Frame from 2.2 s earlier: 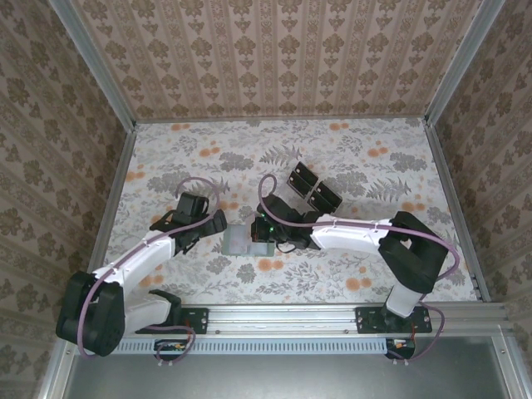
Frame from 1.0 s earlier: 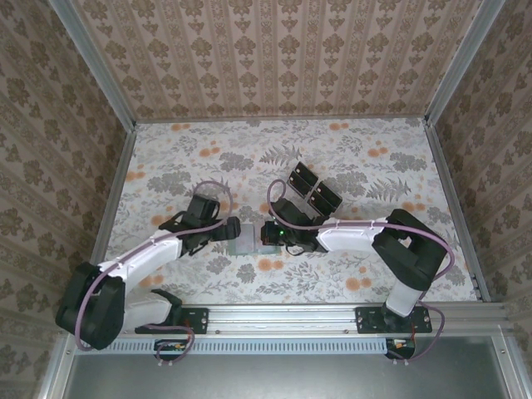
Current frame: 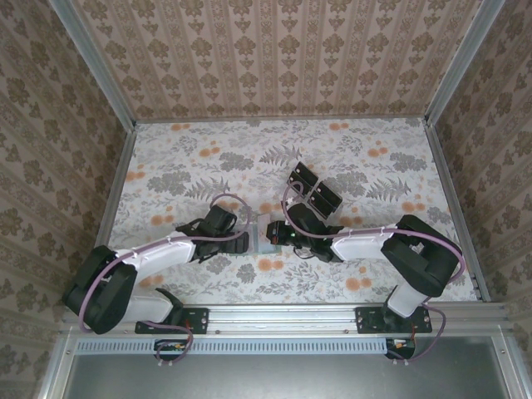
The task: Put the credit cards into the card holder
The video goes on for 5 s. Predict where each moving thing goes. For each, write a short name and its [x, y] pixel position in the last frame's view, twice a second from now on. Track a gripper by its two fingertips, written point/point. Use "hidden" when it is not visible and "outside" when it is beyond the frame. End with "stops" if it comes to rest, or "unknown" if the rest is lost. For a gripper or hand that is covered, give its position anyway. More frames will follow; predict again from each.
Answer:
white card with red pattern: [263, 228] [259, 226] [258, 229] [257, 230] [256, 233] [256, 235] [255, 236] [254, 234] [252, 237] stops
robot's left gripper: [214, 238]/[242, 240] [209, 240]/[237, 240] [208, 241]/[236, 240] [208, 241]/[236, 240] [206, 241]/[235, 240] [206, 241]/[235, 241] [207, 241]/[235, 241] [207, 242]/[235, 241] [206, 242]/[235, 241] [204, 243]/[233, 242] [194, 244]/[223, 239]
robot's right gripper: [267, 230]/[267, 230] [262, 228]/[262, 228] [260, 231]/[260, 231] [259, 233]/[259, 233] [257, 234]/[258, 234] [259, 237]/[259, 238] [259, 237]/[259, 238] [256, 236]/[257, 236] [257, 240]/[257, 240] [254, 242]/[254, 242] [253, 243]/[253, 244]

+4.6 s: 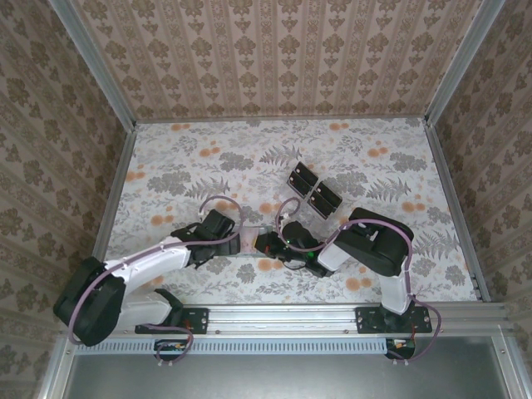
white card with red pattern: [251, 239] [250, 240] [249, 240] [248, 241] [247, 242] [246, 243] [243, 243] [240, 243] stops
robot's left gripper: [203, 242]/[232, 241] [194, 245]/[223, 241] [194, 246]/[223, 242] [194, 246]/[223, 242] [188, 246]/[217, 240] stops
robot's right gripper: [254, 243]/[254, 243] [253, 244]/[253, 244] [251, 243]/[252, 243] [246, 242]/[248, 244] [249, 242]/[259, 243] [258, 239]/[261, 239] [253, 237]/[255, 237] [246, 239]/[247, 239] [242, 241]/[243, 241] [246, 240]/[247, 239] [249, 244]/[250, 244]

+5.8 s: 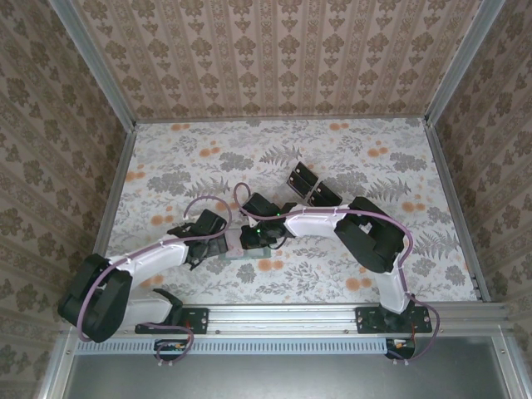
robot's left gripper: [189, 250]/[217, 243] [182, 244]/[210, 234] [196, 236]/[224, 228] [210, 236]/[236, 230] [215, 237]/[241, 232] [214, 236]/[240, 231] [218, 233]/[244, 228] [243, 229]/[269, 228] [251, 235]/[277, 232] [248, 230]/[273, 224] [236, 227]/[261, 219]
robot's right gripper: [244, 245]/[245, 245] [239, 242]/[248, 241] [260, 233]/[276, 230] [277, 235]/[281, 235] [278, 237]/[279, 237] [277, 237]/[277, 237] [276, 237]/[277, 237] [276, 231]/[283, 231] [300, 224]/[311, 224] [298, 231]/[305, 232] [273, 245]/[274, 245]

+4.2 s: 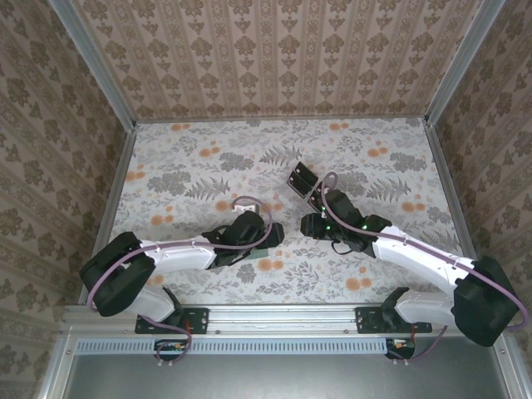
robot's left gripper: [252, 233]/[278, 230] [241, 228]/[266, 221] [226, 222]/[250, 212] [205, 231]/[232, 224] [205, 230]/[234, 227] [211, 227]/[239, 224] [216, 229]/[244, 227] stops
robot's right gripper: [303, 224]/[314, 226] [290, 237]/[292, 238] [264, 242]/[264, 242] [261, 246]/[261, 246] [259, 250]/[260, 250] [259, 253]/[259, 252] [259, 252]/[259, 252] [258, 252]/[259, 252] [260, 250]/[261, 250] [272, 225]/[283, 225] [273, 232]/[283, 231]

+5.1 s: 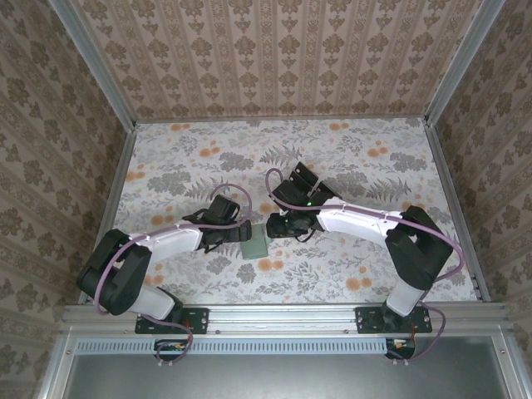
robot's right gripper: [272, 232]/[281, 231] [272, 234]/[278, 234] [273, 235]/[278, 234] [273, 232]/[275, 232] [270, 231]/[271, 231] [262, 232]/[263, 232] [257, 233]/[258, 233] [254, 236]/[255, 236] stops

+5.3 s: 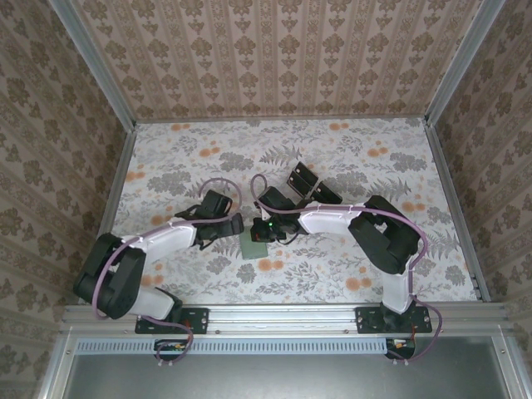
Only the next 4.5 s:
robot's left gripper: [209, 229]/[236, 224] [197, 220]/[225, 212] [193, 209]/[221, 202] [177, 191]/[209, 187] [149, 198]/[181, 194] [152, 200]/[182, 197] [151, 193]/[182, 191] [161, 190]/[189, 190] stops
robot's right gripper: [254, 239]/[255, 239] [245, 236]/[255, 235] [242, 202]/[259, 201] [314, 180]/[342, 184] [367, 186]/[397, 195] [378, 187]/[407, 197] [374, 184]/[403, 192] [358, 189]/[387, 191] [355, 182]/[383, 182] [354, 182]/[382, 182]

